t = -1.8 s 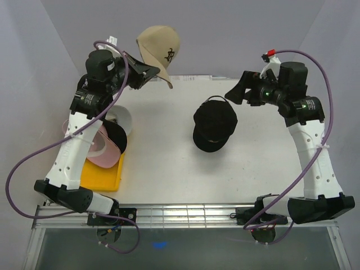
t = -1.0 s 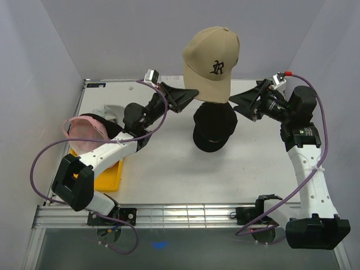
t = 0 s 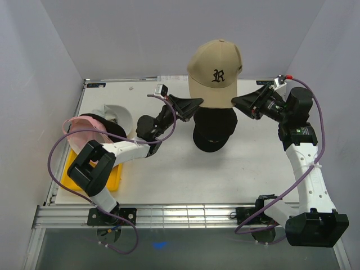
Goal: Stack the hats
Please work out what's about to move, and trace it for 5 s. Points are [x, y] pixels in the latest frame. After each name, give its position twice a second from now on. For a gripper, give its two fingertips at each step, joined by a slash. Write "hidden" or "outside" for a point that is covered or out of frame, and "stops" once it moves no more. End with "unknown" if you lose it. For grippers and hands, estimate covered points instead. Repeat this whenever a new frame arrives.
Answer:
tan baseball cap: [214, 74] [216, 82] [219, 92] [219, 103] [218, 110] [218, 115] [217, 119] [217, 123] [217, 124] [218, 128] [221, 122]
robot's left gripper: [203, 100]/[203, 100] [206, 109]/[206, 109] [209, 117]/[209, 117] [210, 127]/[210, 127] [209, 134]/[209, 134] [208, 140]/[208, 140] [207, 144]/[207, 144] [206, 149]/[206, 149] [206, 150]/[206, 150] [206, 153]/[206, 153] [208, 144]/[208, 144]
robot's right gripper: [232, 99]/[234, 103] [235, 105]/[236, 108] [236, 115]/[238, 118] [236, 124]/[238, 127] [234, 131]/[237, 134] [233, 136]/[236, 138] [233, 140]/[235, 142] [231, 143]/[234, 146] [231, 143]/[235, 146] [231, 143]/[236, 146] [235, 135]/[239, 137]

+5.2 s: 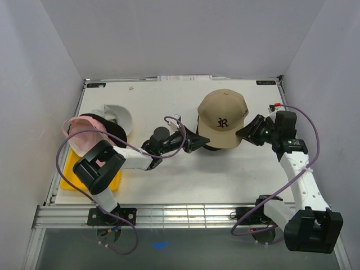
tan baseball cap: [222, 119] [227, 109] [228, 106] [224, 113] [221, 124] [220, 126] [220, 124] stops
robot's left gripper: [210, 141]/[210, 141] [213, 132]/[213, 132] [213, 130]/[213, 130] [210, 139]/[210, 139] [209, 151]/[209, 151] [209, 152]/[209, 152] [208, 157]/[210, 154] [205, 165]/[209, 160] [199, 161]/[204, 157] [138, 142]/[146, 136] [103, 144]/[111, 138]
robot's right gripper: [236, 132]/[240, 135] [241, 124]/[244, 126] [242, 122]/[245, 124] [238, 130]/[241, 132] [236, 141]/[239, 143] [235, 142]/[239, 144] [233, 141]/[239, 144] [233, 141]/[239, 144] [236, 131]/[244, 135] [234, 132]/[241, 135] [229, 134]/[237, 136]

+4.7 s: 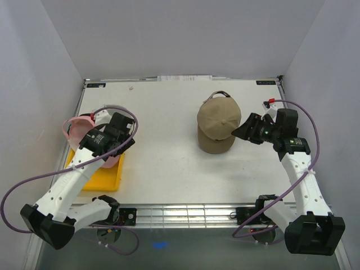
pink baseball cap: [92, 141] [92, 141] [91, 142] [90, 142] [103, 130] [140, 97] [176, 63] [199, 53] [209, 62] [217, 72] [221, 85]
robot's left gripper: [118, 147]/[127, 141] [100, 140]/[107, 135] [103, 139]/[109, 135] [106, 140]/[106, 140] [98, 126]/[98, 126] [103, 82]/[103, 82] [172, 70]/[172, 70] [186, 69]/[186, 69] [195, 80]/[195, 80] [200, 90]/[200, 90] [205, 102]/[205, 102]
robot's right gripper: [233, 132]/[240, 135] [228, 134]/[236, 136] [227, 135]/[235, 137] [227, 137]/[235, 138] [226, 136]/[234, 138] [226, 130]/[234, 131] [225, 111]/[231, 115] [226, 95]/[229, 103] [228, 95]/[227, 104] [228, 98]/[229, 104] [231, 109]/[234, 114]

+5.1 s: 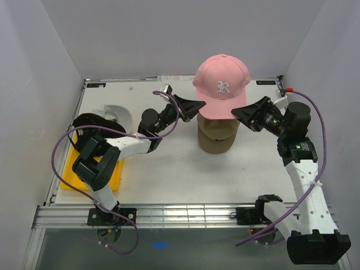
pink baseball cap: [221, 87] [224, 99] [223, 107] [222, 114] [221, 119] [220, 122] [220, 124] [222, 125] stops
robot's left gripper: [206, 103]/[206, 103] [208, 113]/[208, 113] [208, 122]/[208, 122] [207, 129]/[207, 129] [206, 133]/[206, 133] [206, 137]/[206, 137] [205, 139]/[205, 139] [207, 140]/[207, 140] [208, 141]/[208, 141] [206, 145]/[208, 142] [203, 155]/[208, 150]
robot's right gripper: [232, 110]/[235, 115] [233, 122]/[237, 126] [233, 130]/[237, 134] [232, 137]/[235, 141] [230, 143]/[234, 146] [229, 147]/[233, 150] [228, 150]/[232, 153] [230, 151]/[234, 154] stops

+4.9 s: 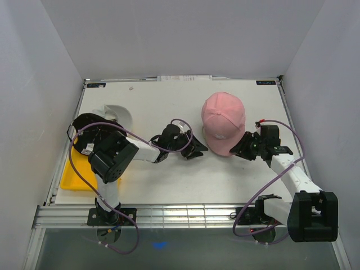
black cap with NY logo: [98, 134] [98, 134] [98, 134] [98, 134] [98, 134] [98, 134] [98, 134] [98, 134] [97, 134] [95, 125] [135, 85]
robot's left gripper: [203, 154]/[207, 149] [202, 152]/[207, 148] [198, 146]/[204, 141] [181, 139]/[189, 134] [155, 139]/[166, 132] [125, 139]/[138, 130] [105, 128]/[116, 120] [105, 126]/[115, 118] [110, 130]/[110, 130] [103, 122]/[103, 122] [120, 87]/[120, 86]
robot's right gripper: [231, 151]/[236, 153] [233, 151]/[241, 156] [232, 151]/[241, 156] [230, 150]/[240, 155] [231, 149]/[240, 155] [229, 149]/[239, 154] [228, 151]/[237, 156] [228, 152]/[237, 157] [228, 152]/[237, 157] [228, 147]/[237, 152] [229, 133]/[236, 138]

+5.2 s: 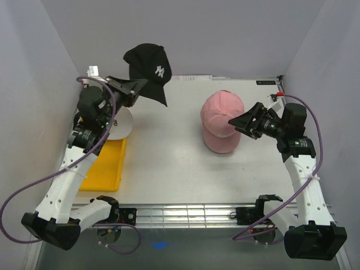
black cap with NY logo: [148, 71] [199, 69] [213, 72] [217, 79] [222, 89] [225, 99] [225, 105] [224, 112] [223, 117] [223, 122] [222, 123]
robot's left gripper: [145, 80]/[145, 80] [197, 81]/[197, 80] [203, 85]/[202, 85] [201, 92]/[201, 92] [209, 104]/[209, 103] [216, 115]/[216, 114] [219, 123]/[219, 123] [219, 130]/[219, 130] [218, 137]/[218, 137] [216, 144]/[216, 143] [215, 146]/[215, 146]
robot's right gripper: [229, 121]/[235, 127] [232, 95]/[234, 104] [228, 95]/[229, 106] [227, 101]/[228, 105] [232, 111]/[234, 115] [239, 117]/[242, 120] [242, 120]/[245, 123] [242, 127]/[245, 129] [241, 134]/[243, 136] [239, 140]/[242, 143] [237, 143]/[240, 146]

